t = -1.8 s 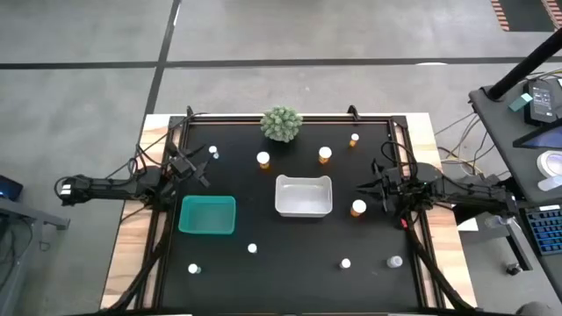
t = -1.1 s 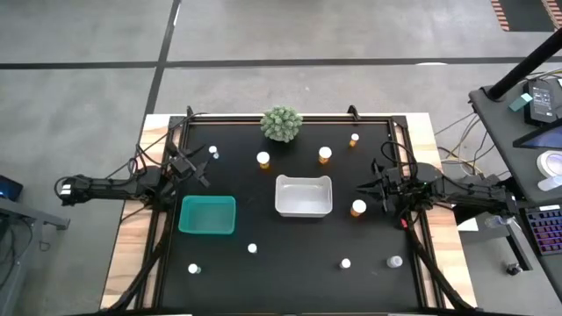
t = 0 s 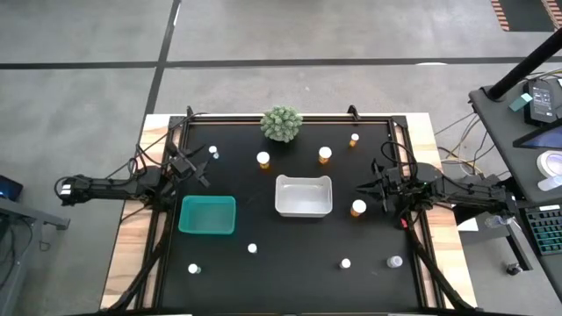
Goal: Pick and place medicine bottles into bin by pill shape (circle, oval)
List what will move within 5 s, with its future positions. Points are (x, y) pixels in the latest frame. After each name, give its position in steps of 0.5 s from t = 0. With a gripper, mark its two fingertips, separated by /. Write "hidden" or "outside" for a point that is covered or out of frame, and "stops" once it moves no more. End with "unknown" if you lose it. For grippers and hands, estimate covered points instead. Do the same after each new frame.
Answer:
left gripper: (206, 145)/(209, 162) (206, 145)/(209, 162) (206, 145)/(209, 162) (206, 145)/(209, 162) (206, 145)/(209, 162) (207, 145)/(209, 161) (207, 145)/(210, 160) (208, 146)/(212, 151) (209, 147)/(211, 151) (209, 147)/(210, 151) (203, 143)/(205, 148)
right gripper: (356, 186)/(357, 190) (356, 186)/(357, 190) (356, 186)/(357, 190) (356, 186)/(357, 190) (356, 186)/(357, 190) (357, 183)/(357, 187) (361, 168)/(360, 171) (367, 160)/(366, 163) (364, 150)/(363, 154) (338, 145)/(339, 151) (301, 140)/(303, 148)

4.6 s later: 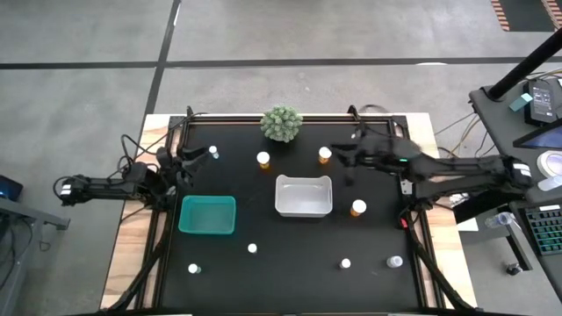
left gripper: (208, 147)/(210, 151) (202, 142)/(204, 147) (189, 136)/(191, 142) (185, 134)/(188, 141) (182, 133)/(184, 140) stops
right gripper: (330, 145)/(332, 151) (294, 139)/(296, 147) (279, 140)/(282, 152) (272, 144)/(275, 155) (265, 147)/(269, 158) (257, 151)/(263, 162) (258, 154)/(264, 164) (258, 156)/(265, 167) (258, 158)/(265, 168) (259, 159)/(265, 167) (256, 163)/(260, 171)

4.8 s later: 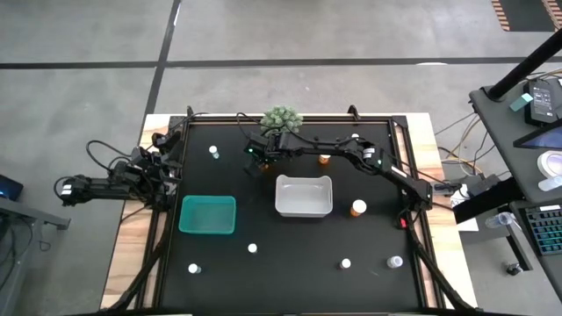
amber pill bottle with white cap: (263, 162) (252, 172) (242, 182) (233, 192) (227, 200) (222, 208) (218, 210) (211, 214) stops
left gripper: (179, 132)/(181, 138) (180, 132)/(182, 138) (181, 133)/(183, 138) (182, 133)/(184, 139) (182, 133)/(184, 139) (182, 133)/(184, 139) (182, 133)/(184, 139) (182, 133)/(184, 139) (187, 136)/(189, 141) (206, 144)/(209, 150) (212, 147)/(217, 152)
right gripper: (260, 159)/(264, 167) (250, 169)/(254, 177) (240, 178)/(244, 188) (231, 188)/(235, 198) (226, 196)/(229, 206) (220, 204)/(224, 213) (218, 202)/(222, 217) (229, 193)/(234, 207) (247, 190)/(249, 205) (272, 179)/(273, 194) (292, 164)/(291, 181)

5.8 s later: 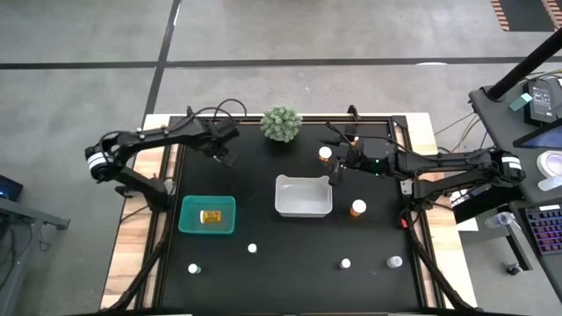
small white bottle with blue label: (214, 152) (214, 152) (214, 152) (215, 152) (234, 156) (268, 168) hidden hidden hidden hidden hidden
left gripper: (216, 148)/(226, 152) (210, 151)/(222, 150) (210, 153)/(220, 151) (211, 154)/(220, 151) (231, 159)/(238, 155) (265, 172)/(272, 166) (287, 186)/(294, 182) (289, 189)/(297, 186) (287, 190)/(299, 185) (296, 181)/(308, 171) (276, 185)/(284, 171)

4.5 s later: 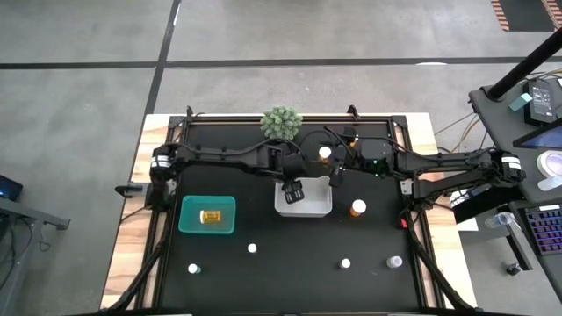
amber pill bottle with white cap: (325, 155) (325, 155) (325, 155) (325, 155) (325, 155) (325, 155) (325, 155) (325, 155) (323, 155) (322, 152) (306, 176)
left gripper: (297, 180)/(309, 170) (274, 185)/(283, 171) (251, 190)/(256, 172) (237, 189)/(238, 169) (228, 185)/(224, 163) (220, 180)/(211, 158) (222, 178)/(214, 156) (227, 178)/(218, 156) (239, 182)/(235, 165) (253, 195)/(249, 182) (253, 210)/(253, 197)
right gripper: (320, 141)/(317, 162) (321, 143)/(317, 161) (323, 144)/(318, 159) (322, 145)/(321, 157) (321, 145)/(325, 155) (320, 145)/(330, 153) (320, 151)/(331, 159) (320, 153)/(330, 160) (320, 152)/(327, 160) (319, 149)/(325, 158) (305, 172)/(308, 183)

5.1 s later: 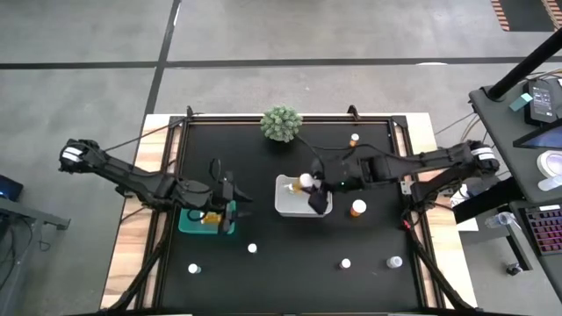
amber pill bottle with white cap: (302, 183) (283, 205) (278, 210) (274, 212) (271, 214) (266, 214) (268, 206) (269, 202) (269, 200) (274, 196) (280, 191)
left gripper: (252, 213)/(254, 200) (256, 225)/(264, 203) (260, 228)/(270, 208) (261, 227)/(269, 209) (262, 226)/(269, 211) (261, 223)/(266, 209) (264, 214)/(268, 199) (265, 212)/(268, 196) (264, 215)/(267, 193) (263, 214)/(267, 189) (273, 207)/(271, 184)
right gripper: (302, 177)/(304, 190) (284, 197)/(285, 211) (279, 200)/(282, 214) (283, 197)/(286, 215) (286, 194)/(289, 215) (286, 193)/(291, 216) (276, 194)/(280, 217) (269, 193)/(271, 212) (269, 193)/(270, 207) (273, 190)/(274, 204) (279, 185)/(280, 198)

